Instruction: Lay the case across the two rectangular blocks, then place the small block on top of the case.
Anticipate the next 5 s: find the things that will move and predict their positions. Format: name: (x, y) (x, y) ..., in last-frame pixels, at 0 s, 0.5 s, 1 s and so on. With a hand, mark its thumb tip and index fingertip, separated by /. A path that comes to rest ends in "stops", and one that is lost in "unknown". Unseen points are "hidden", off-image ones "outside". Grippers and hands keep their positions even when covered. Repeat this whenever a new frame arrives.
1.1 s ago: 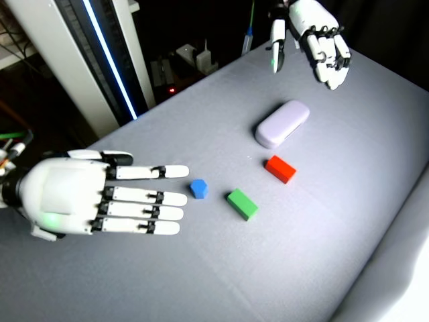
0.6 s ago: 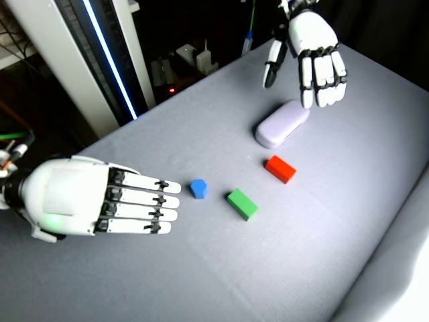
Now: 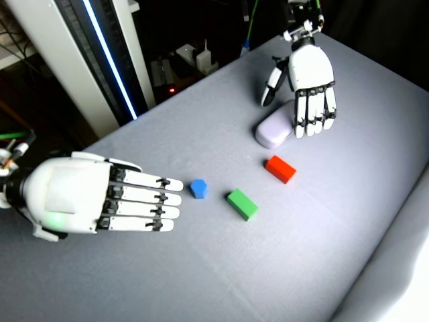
lavender glasses case: (282, 124) (273, 121) (273, 128) (265, 160) (264, 173) (263, 178) (265, 180) stops
left robot hand: (142, 171)/(182, 186) (142, 172)/(184, 185) (143, 172)/(185, 185) (145, 174)/(187, 185) (147, 172)/(188, 184) (149, 172)/(189, 183) (157, 171)/(197, 179) (166, 172)/(205, 177) (180, 181)/(213, 181) (186, 186)/(210, 184) (189, 188)/(206, 185)
right robot hand: (263, 105)/(299, 138) (269, 107)/(292, 131) (269, 114)/(297, 139) (262, 143)/(292, 173) (260, 156)/(288, 187) (259, 152)/(290, 184) (258, 118)/(300, 138) (258, 90)/(310, 100) (261, 85)/(317, 92) stops

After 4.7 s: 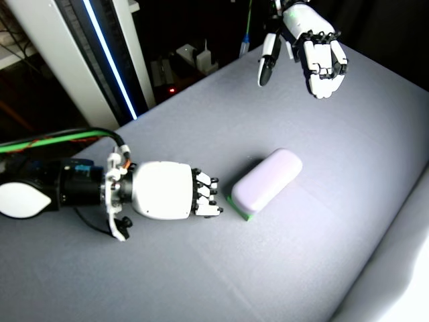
left robot hand: (188, 188)/(208, 185) (189, 188)/(205, 184) (203, 178)/(220, 175) (225, 170)/(243, 167) (265, 169)/(283, 166) (263, 173)/(282, 169) (262, 174)/(280, 170) (261, 174)/(279, 170) (260, 175)/(278, 171) (259, 176)/(277, 173) (262, 168)/(307, 154)
right robot hand: (261, 86)/(315, 95) (263, 87)/(315, 95) (263, 87)/(314, 96) (262, 87)/(313, 98) (260, 88)/(312, 100) (257, 89)/(308, 103) stops

